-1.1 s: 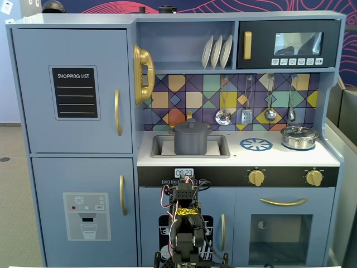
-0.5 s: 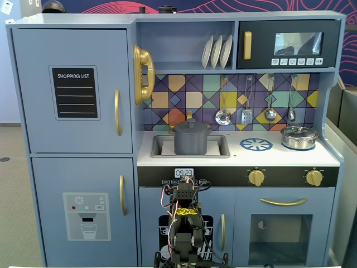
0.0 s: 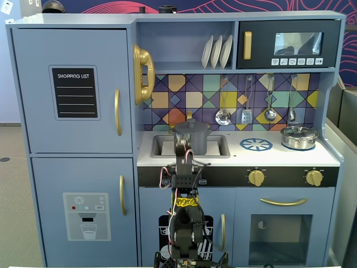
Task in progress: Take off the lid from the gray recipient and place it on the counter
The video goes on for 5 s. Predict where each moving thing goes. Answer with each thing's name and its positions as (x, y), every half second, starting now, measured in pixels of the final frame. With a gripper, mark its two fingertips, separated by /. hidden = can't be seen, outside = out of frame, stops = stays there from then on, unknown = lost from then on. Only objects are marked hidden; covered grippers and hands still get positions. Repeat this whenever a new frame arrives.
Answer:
gray pot lid: (191, 126) (191, 126) (191, 126) (191, 126) (193, 125) (203, 118) (234, 123) (254, 142) (252, 150) stops
black robot gripper: (181, 157)/(186, 157) (184, 137)/(193, 137) (186, 125)/(197, 124) (188, 123)/(196, 123) (190, 121)/(196, 121) (199, 114)/(206, 114) (231, 118)/(237, 119) (251, 136)/(257, 138) (249, 143)/(256, 146) (249, 143)/(261, 148) (237, 139)/(249, 143)

